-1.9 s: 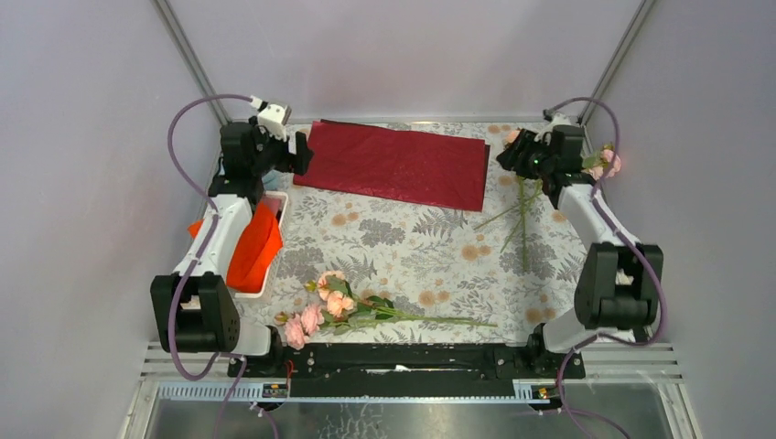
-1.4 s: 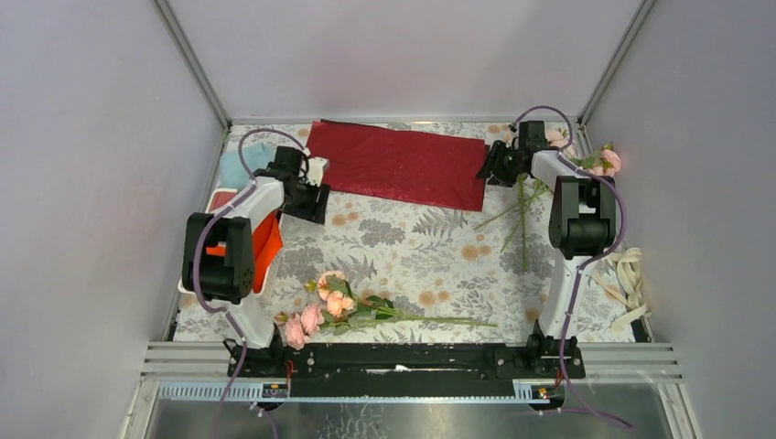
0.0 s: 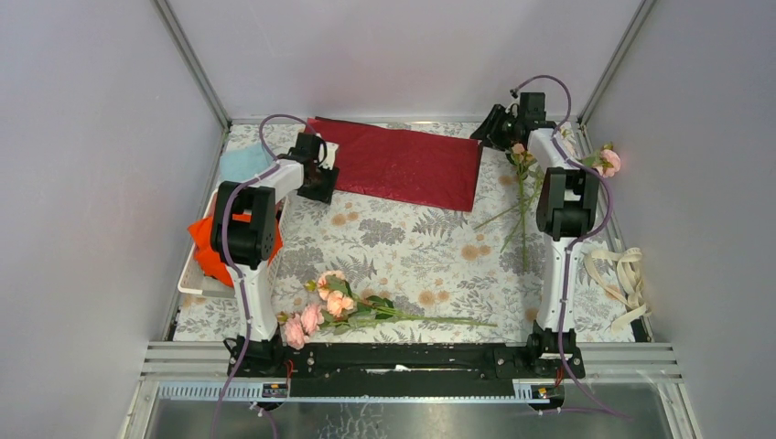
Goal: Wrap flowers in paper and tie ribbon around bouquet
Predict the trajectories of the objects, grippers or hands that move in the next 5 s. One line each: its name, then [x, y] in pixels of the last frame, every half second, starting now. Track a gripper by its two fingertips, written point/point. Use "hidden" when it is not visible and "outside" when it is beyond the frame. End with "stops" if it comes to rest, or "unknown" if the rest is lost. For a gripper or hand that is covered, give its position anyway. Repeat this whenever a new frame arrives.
red and brown wrapping paper: [389, 164] [388, 164] [382, 164] [391, 161] [405, 159] [437, 163] [436, 188] [423, 191] [421, 192] [401, 204] [403, 204]
robot's left gripper: [314, 198]/[329, 202] [315, 197]/[330, 201] [316, 193]/[331, 197] [317, 190]/[332, 193] [312, 184]/[334, 190] [283, 165]/[311, 159] [314, 206]/[339, 198] [328, 223]/[351, 215] [339, 223]/[339, 223] [323, 224]/[323, 224] [338, 220]/[338, 220]
robot's right gripper: [470, 136]/[480, 142] [468, 146]/[476, 153] [456, 143]/[462, 151] [434, 149]/[438, 155] [452, 131]/[452, 131] [394, 225]/[394, 225] [377, 247]/[377, 247] [368, 254]/[368, 254] [365, 270]/[369, 245] [419, 203]/[450, 190] [482, 230]/[506, 248]

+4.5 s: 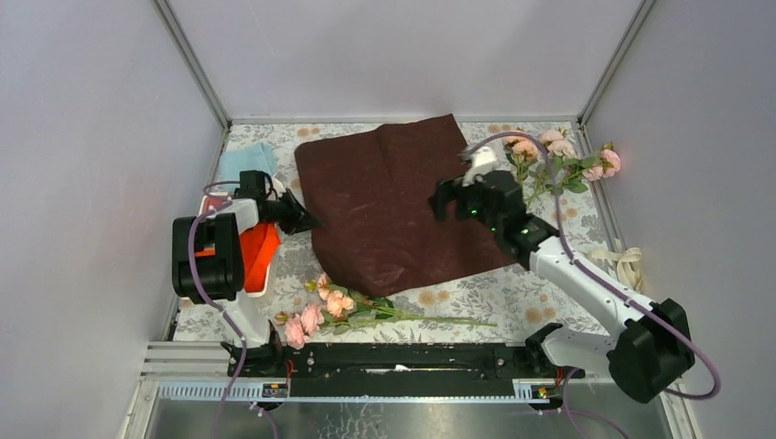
pale pink flower stem: [543, 166] [543, 166] [543, 166] [543, 166] [543, 166] [543, 166] [543, 166] [543, 166] [543, 166] [543, 166] [519, 102]
robot's left gripper: [324, 224]/[324, 224] [338, 220]/[338, 220] [328, 217]/[328, 217] [320, 215]/[320, 215] [325, 219]/[325, 219] [329, 225]/[334, 222] [316, 220]/[333, 215] [310, 206]/[330, 205] [308, 205]/[328, 205] [307, 204]/[328, 204] [305, 199]/[326, 200]
robot's right gripper: [427, 201]/[458, 191] [482, 231]/[506, 249] [483, 243]/[505, 260] [477, 237]/[495, 252] [481, 237]/[481, 237] [483, 193]/[483, 193] [491, 185]/[507, 191] [541, 182]/[555, 190] [538, 175]/[548, 181] [542, 183]/[542, 183] [591, 100]/[591, 100]

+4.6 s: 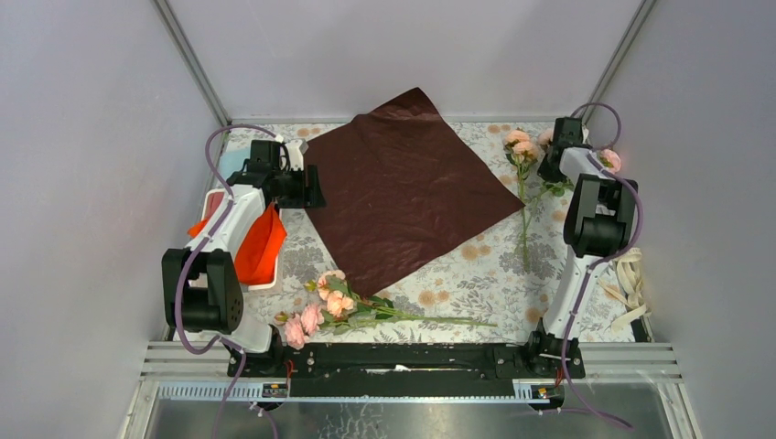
pale pink flower stem: [543, 166] [510, 79] [427, 126] [407, 147] stops
peach flower stem: [523, 176] [523, 176] [523, 176] [523, 176] [523, 176] [537, 154] [539, 116] [479, 116] [418, 115] [389, 128] [385, 148]
robot's left gripper: [307, 204]/[327, 204] [304, 198]/[325, 200] [299, 206]/[320, 209] [299, 210]/[320, 214] [299, 216]/[321, 219] [299, 216]/[321, 220] [299, 213]/[321, 217] [341, 158]/[364, 175] [385, 161]/[401, 171] [395, 177]/[395, 177] [383, 173]/[400, 169]
robot's right gripper: [548, 178]/[548, 178] [555, 76]/[555, 76] [408, 141]/[408, 141] [431, 152]/[458, 156] [515, 167]/[539, 176] [530, 173]/[530, 173] [584, 87]/[584, 87] [427, 102]/[427, 102] [391, 123]/[391, 123] [425, 131]/[447, 135] [559, 183]/[580, 200]

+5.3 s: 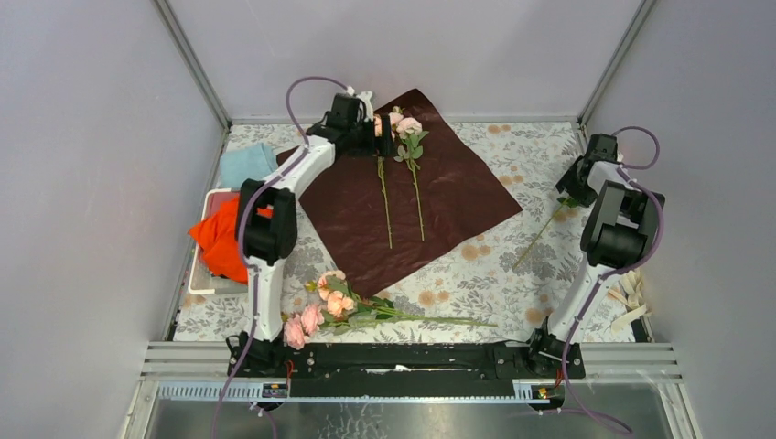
pink flower stem: [581, 189] [527, 173] [469, 157] [411, 140] [422, 151] stops
leafy peach flower stem: [370, 304] [370, 304] [370, 304] [370, 304] [370, 304] [370, 304] [376, 267] [386, 201] [395, 145] stops
robot's left gripper: [368, 150]/[394, 149] [314, 175]/[343, 187] [295, 221]/[323, 234] [292, 223]/[320, 237] [293, 223]/[321, 237] [291, 221]/[320, 235] [291, 222]/[320, 236] [278, 212]/[309, 224] [259, 192]/[293, 200] [274, 218]/[305, 227] [289, 230]/[317, 244]
robot's right gripper: [561, 192]/[576, 203] [579, 182]/[579, 182] [448, 105]/[448, 105] [390, 139]/[412, 140] [380, 216]/[398, 193] [398, 326]/[405, 310] [406, 317]/[410, 310] [398, 294]/[398, 294] [381, 173]/[381, 173] [390, 147]/[411, 150] [471, 218]/[487, 230]

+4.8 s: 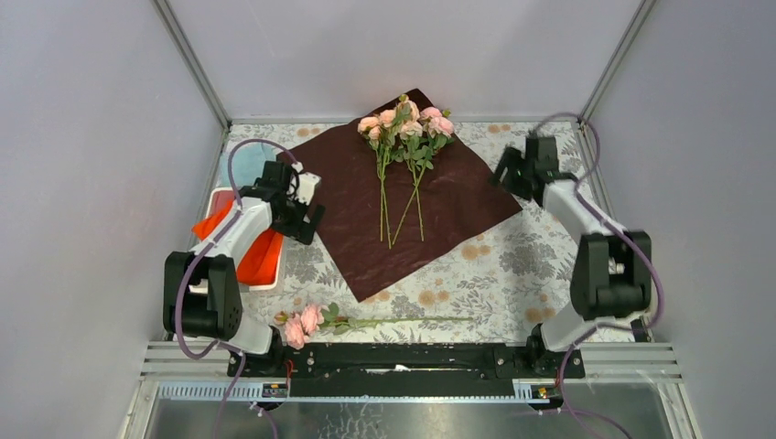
red and brown wrapping paper: [400, 190] [400, 190] [400, 190] [404, 195] [411, 204] stops
pale pink flower stem: [410, 152] [410, 152] [410, 152] [414, 154] [425, 159] stops
peach flower stem: [380, 156] [380, 156] [380, 156] [383, 160] [392, 168] stops
pink flower stem with bud: [339, 323] [339, 323] [339, 323] [339, 323] [339, 323] [339, 323] [339, 320] [336, 305] [376, 244] [430, 168] [433, 164]
robot's left gripper: [285, 229]/[313, 242] [290, 230]/[318, 245] [289, 204]/[319, 221] [318, 221]/[344, 236] [300, 219]/[328, 230] [287, 208]/[317, 220] [280, 215]/[310, 225] [279, 215]/[309, 224] [259, 181]/[292, 189] [299, 194]/[328, 208] [315, 221]/[338, 236]
robot's right gripper: [486, 180]/[506, 190] [461, 231]/[472, 248] [455, 223]/[462, 238] [458, 230]/[458, 230] [486, 227]/[490, 231] [448, 204]/[468, 204] [369, 341]/[369, 310] [357, 323]/[357, 323] [408, 171]/[408, 171] [417, 160]/[438, 163] [415, 261]/[427, 242]

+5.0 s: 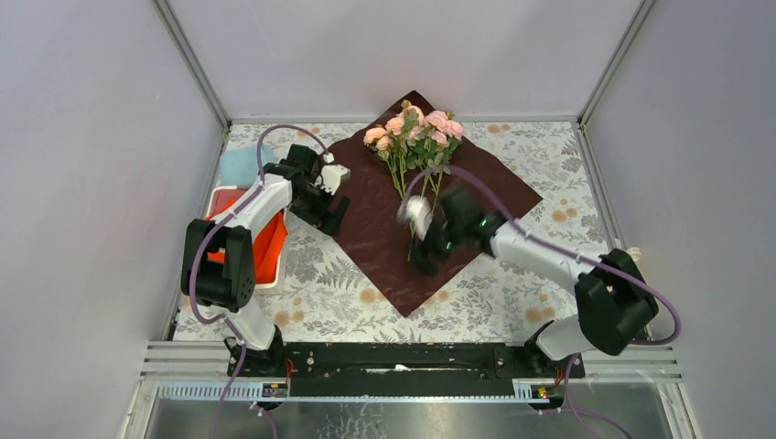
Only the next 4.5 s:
robot's left gripper: [315, 221]/[339, 237] [320, 221]/[343, 234] [370, 188]/[388, 197] [385, 197]/[402, 207] [353, 177]/[375, 194] [325, 205]/[349, 223] [328, 208]/[350, 226] [360, 242]/[365, 271] [376, 240]/[379, 268] [384, 256]/[384, 256]
robot's right gripper: [412, 272]/[421, 251] [417, 213]/[433, 207] [442, 193]/[448, 192] [420, 196]/[426, 196] [405, 231]/[415, 212] [412, 316]/[401, 290] [403, 292]/[403, 292] [404, 275]/[404, 275] [407, 266]/[407, 266] [409, 260]/[409, 255]

